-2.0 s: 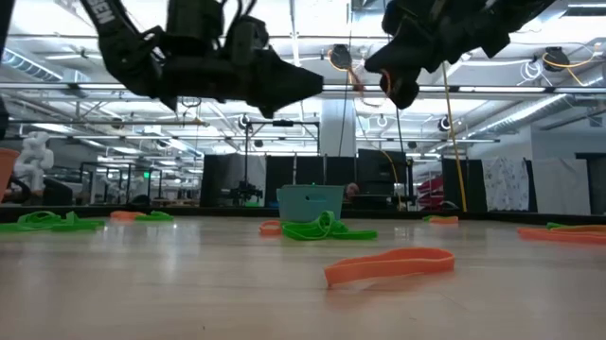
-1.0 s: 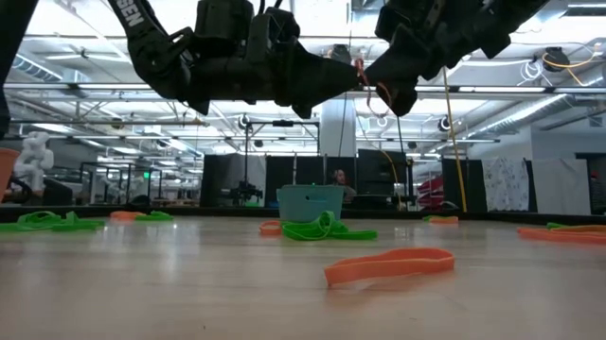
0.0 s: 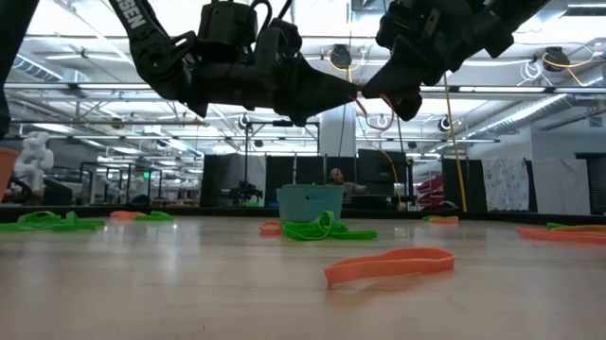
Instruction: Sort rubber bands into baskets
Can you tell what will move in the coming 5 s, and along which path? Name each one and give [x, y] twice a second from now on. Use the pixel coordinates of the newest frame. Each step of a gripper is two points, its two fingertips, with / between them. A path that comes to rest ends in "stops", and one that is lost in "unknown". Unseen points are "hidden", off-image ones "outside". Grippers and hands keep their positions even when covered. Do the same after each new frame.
orange rubber band: [374, 111] [341, 95] [307, 78] [149, 71] hidden hidden hidden hidden hidden hidden hidden
robot's left gripper: [356, 96]/[356, 90] [356, 93]/[356, 93] [344, 86]/[344, 86] [158, 65]/[158, 65] outside outside outside [63, 29]/outside [279, 15]/outside [321, 28]/[311, 15] [319, 73]/[303, 60]
robot's right gripper: [364, 94]/[364, 94] [364, 92]/[363, 95] [389, 49]/[377, 77] [407, 38]/[386, 71] [405, 47]/[384, 76] [406, 49]/[383, 76] [403, 53]/[382, 79] [406, 48]/[386, 77] [477, 74]/[463, 114] [541, 97]/[543, 119] [531, 153]/[547, 156]

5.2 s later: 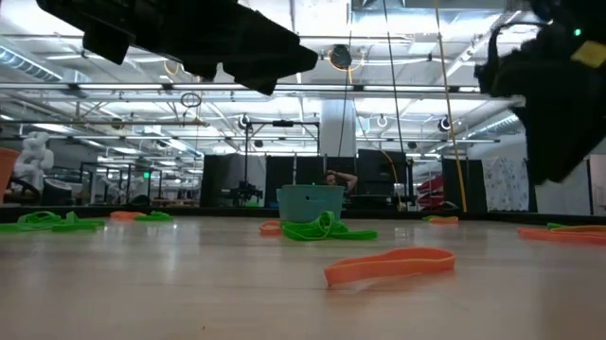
orange rubber band: [567, 236] [567, 236] [567, 236] [570, 235] [436, 96] [387, 19] [389, 7] [384, 10] [353, 16] [213, 34] hidden
robot's left gripper: [314, 60]/[294, 45] [313, 48]/[291, 31] [340, 31]/[329, 14] [343, 28]/[333, 11] [349, 18]/outside [354, 37]/[347, 12] [378, 36]/outside [379, 22]/outside [377, 4]/[376, 3] [335, 42]/[335, 42] outside
robot's right gripper: [536, 184]/[555, 181] [533, 232]/[556, 225] [525, 242]/[541, 240] [525, 233]/[526, 233] [390, 55]/[390, 55] outside outside outside outside outside/[377, 28] outside/[376, 20]

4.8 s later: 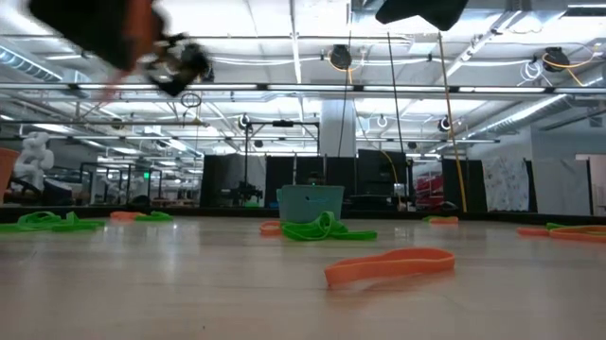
orange rubber band: [443, 220] [443, 220] [443, 220] [443, 220] [443, 220] [443, 220] [443, 220] [443, 220] [443, 220] [433, 210] [426, 160]
robot's left gripper: [130, 65]/[129, 65] outside outside outside outside [231, 45]/[220, 29] [224, 38]/[209, 21] [223, 35]/[207, 19] [223, 35]/[207, 19] [223, 36]/[206, 19] [223, 29]/[207, 12]
robot's right gripper: outside/[380, 22] [370, 11]/[367, 37] [374, 7]/[370, 35] [395, 34]/[393, 58] [494, 172]/[495, 168] [439, 185]/[449, 180] [421, 208]/[434, 205] [429, 220]/[439, 217] [432, 222]/[440, 221] [431, 213]/[431, 213] [416, 142]/[416, 142]

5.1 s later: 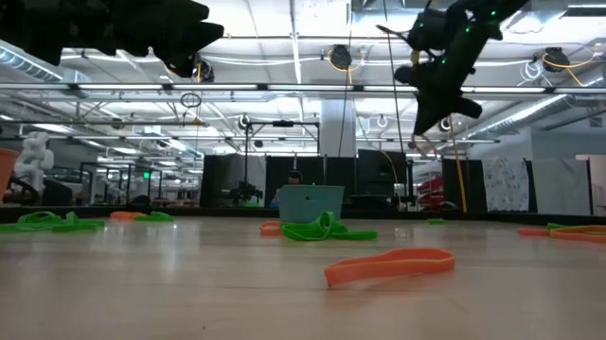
orange rubber band: [424, 148] [372, 83] [321, 47] [293, 55] [292, 58] [289, 57] [227, 48] [166, 40] hidden hidden hidden
robot's left gripper: [223, 29]/[207, 12] [246, 30]/[235, 16] [269, 50]/[260, 41] [292, 55]/[277, 38] [302, 47]/[290, 34] [296, 45]/[296, 44] [288, 50]/[288, 50] [73, 8]/[73, 8] outside outside [104, 81]/[77, 67]
robot's right gripper: [416, 135]/[416, 135] [345, 38]/[345, 38] [311, 18]/[311, 18] [297, 27]/[297, 27] [294, 24]/[294, 24] [295, 23]/[295, 25] [305, 33]/[304, 56] [323, 28]/[318, 55] [325, 24]/[319, 52] [326, 24]/[319, 52] [320, 34]/[315, 58]

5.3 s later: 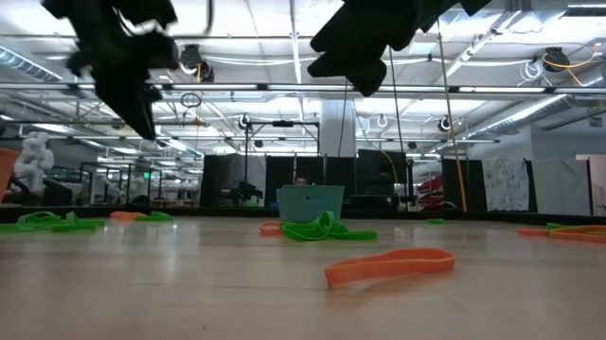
orange rubber band: [126, 216] [126, 216] [126, 216] [126, 216] [123, 215] [121, 182] [82, 122] [17, 89] hidden hidden hidden
robot's left gripper: [152, 139]/[147, 137] [134, 187]/[136, 188] [125, 203]/[124, 205] [122, 218]/[120, 220] [114, 218]/[114, 218] [116, 173]/[116, 173] [80, 108]/[80, 108] outside outside outside [193, 115]/[178, 111]
robot's right gripper: [316, 52]/[312, 74] [333, 113]/[327, 131] [333, 119]/[327, 136] [332, 118]/[327, 135] [332, 118]/[327, 136] [332, 118]/[327, 136] [321, 107]/[318, 127] [322, 108]/[319, 128] [319, 113]/[317, 131] [318, 114]/[316, 132] [331, 127]/[330, 144]

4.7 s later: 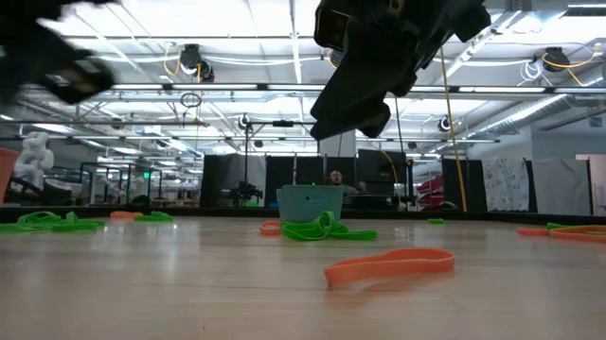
orange rubber band: [274, 228] [274, 228] [274, 228] [274, 228] [274, 227] [204, 182] hidden hidden hidden hidden hidden
robot's left gripper: outside [239, 152]/[231, 153] [280, 214]/[271, 217] [267, 236]/[256, 238] [267, 242]/[263, 243] [211, 195]/[211, 195] outside outside outside outside [205, 27]/[171, 13]
robot's right gripper: [318, 115]/[316, 133] [352, 139]/[350, 156] [374, 134]/[367, 153] [380, 141]/[373, 158] [378, 143]/[371, 159] [377, 142]/[372, 159] [360, 139]/[357, 154] [344, 132]/[343, 148] [344, 131]/[345, 149] [359, 135]/[358, 152] [528, 159]/[529, 159]

